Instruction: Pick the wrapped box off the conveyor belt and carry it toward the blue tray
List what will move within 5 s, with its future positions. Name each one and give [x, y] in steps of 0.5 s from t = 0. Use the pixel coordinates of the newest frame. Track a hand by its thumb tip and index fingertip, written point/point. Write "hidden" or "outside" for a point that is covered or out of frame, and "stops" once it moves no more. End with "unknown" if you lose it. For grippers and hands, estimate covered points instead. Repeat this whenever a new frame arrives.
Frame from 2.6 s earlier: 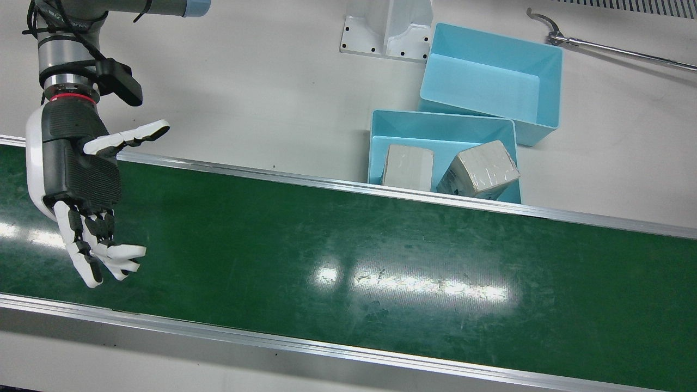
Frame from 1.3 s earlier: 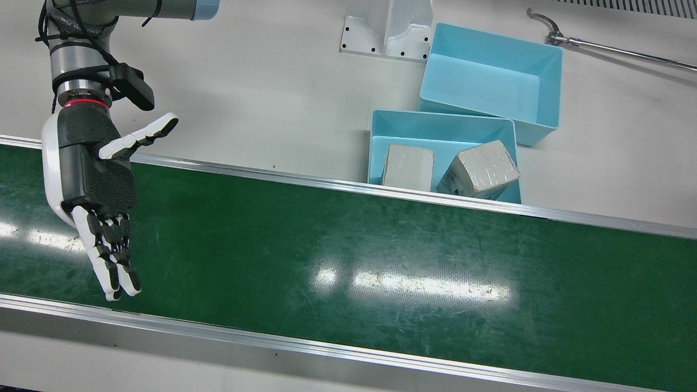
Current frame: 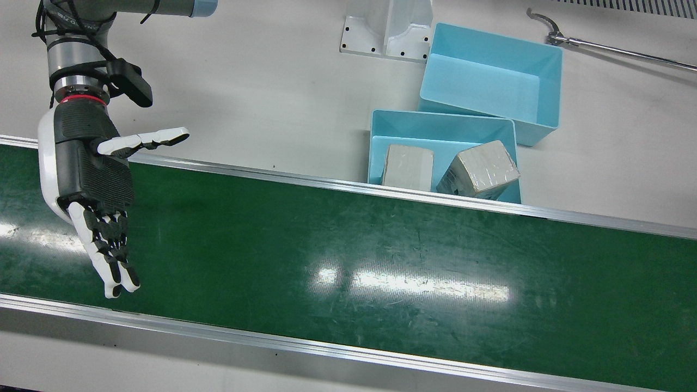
plastic-wrapped white box: hidden hidden hidden hidden [695, 310] [691, 307] [687, 302] [676, 298] [658, 295] [632, 290] [601, 286]
five-fingered robot hand: [187, 133]/[112, 296] [186, 131]/[111, 294] [186, 129]/[112, 294] [185, 126]/[113, 293] [184, 123]/[114, 293] [186, 122]/[117, 293] [188, 120]/[119, 293] [188, 120]/[120, 293] [191, 120]/[125, 292] [197, 119]/[135, 291] [202, 119]/[144, 291]

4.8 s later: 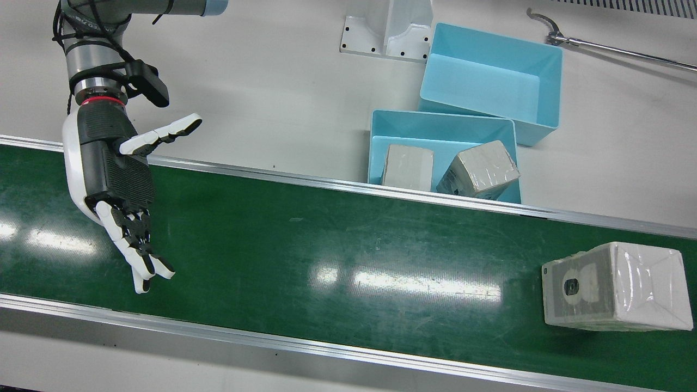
plastic-wrapped white box: [614, 287] [576, 282] [542, 277] [514, 274] [486, 269] [458, 265] [430, 261] [405, 258] [380, 254] [356, 251] [337, 244]
five-fingered robot hand: [200, 119]/[142, 291] [204, 120]/[148, 290] [208, 121]/[152, 289] [210, 122]/[155, 288] [223, 130]/[171, 290] [237, 139]/[188, 292] [251, 148]/[205, 295] [267, 156]/[223, 295] [283, 163]/[241, 296] [299, 171]/[259, 296] [299, 177]/[274, 290]

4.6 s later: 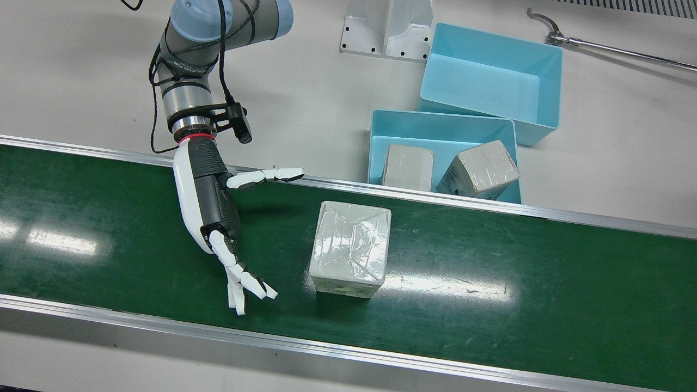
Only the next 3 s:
plastic-wrapped white box: [350, 250] [333, 242] [316, 234] [300, 226] [342, 178] [388, 126] [433, 76]
five-fingered robot hand: [303, 173]/[264, 296] [297, 179]/[278, 287] [291, 184]/[293, 279] [286, 190]/[307, 270] [332, 141]/[343, 225] [383, 86]/[382, 177] [432, 34]/[418, 132]

